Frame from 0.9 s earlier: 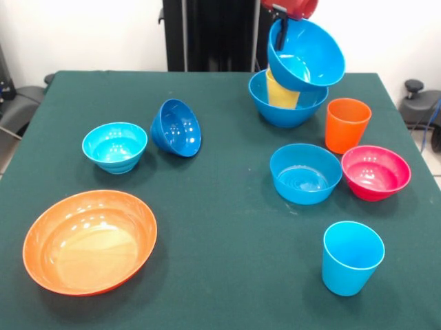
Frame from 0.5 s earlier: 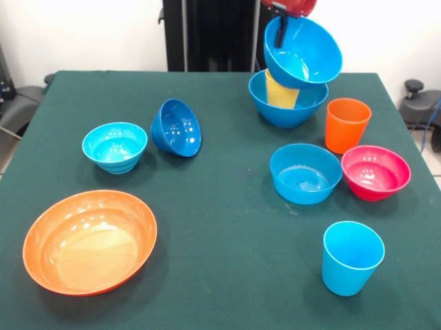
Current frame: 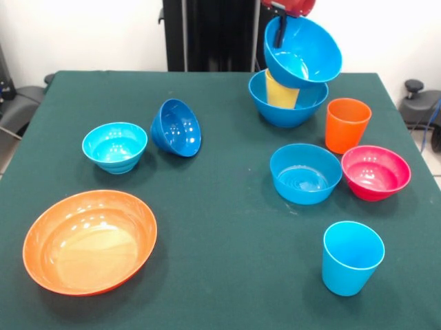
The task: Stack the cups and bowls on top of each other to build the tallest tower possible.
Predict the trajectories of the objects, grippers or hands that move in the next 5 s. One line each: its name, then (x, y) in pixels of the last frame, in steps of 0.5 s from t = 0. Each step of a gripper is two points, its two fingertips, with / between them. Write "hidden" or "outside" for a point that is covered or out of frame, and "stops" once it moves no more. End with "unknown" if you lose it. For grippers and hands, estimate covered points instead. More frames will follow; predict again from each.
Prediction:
large blue bowl: (303, 52) (307, 38) (312, 29) (313, 29) (314, 31) (311, 37) (310, 41) (310, 41) (309, 45) (304, 49) (304, 50)
gripper: (275, 46)/(275, 46) (278, 31)/(278, 31) (281, 23)/(281, 23) (282, 23)/(282, 23) (283, 25)/(283, 25) (281, 32)/(281, 32) (280, 35)/(280, 35) (280, 35)/(280, 35) (279, 40)/(279, 40) (275, 46)/(275, 46) (276, 47)/(276, 47)

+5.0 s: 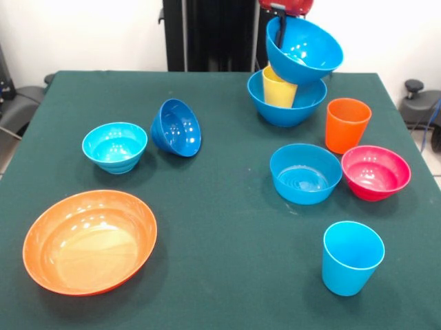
large blue bowl: (304, 50) (304, 50) (294, 49) (290, 49) (291, 50) (292, 51) (291, 51) (288, 51) stops
yellow cup: (280, 89) (279, 89) (272, 87) stops
large blue bowl: (287, 97) (287, 97) (280, 96) stops
gripper: (276, 47)/(276, 47) (276, 46)/(276, 46) (267, 47)/(267, 47) (265, 48)/(265, 48) (267, 49)/(267, 49) (267, 51)/(267, 51) (267, 52)/(267, 52) (266, 52)/(266, 52) (265, 53)/(265, 53) stops

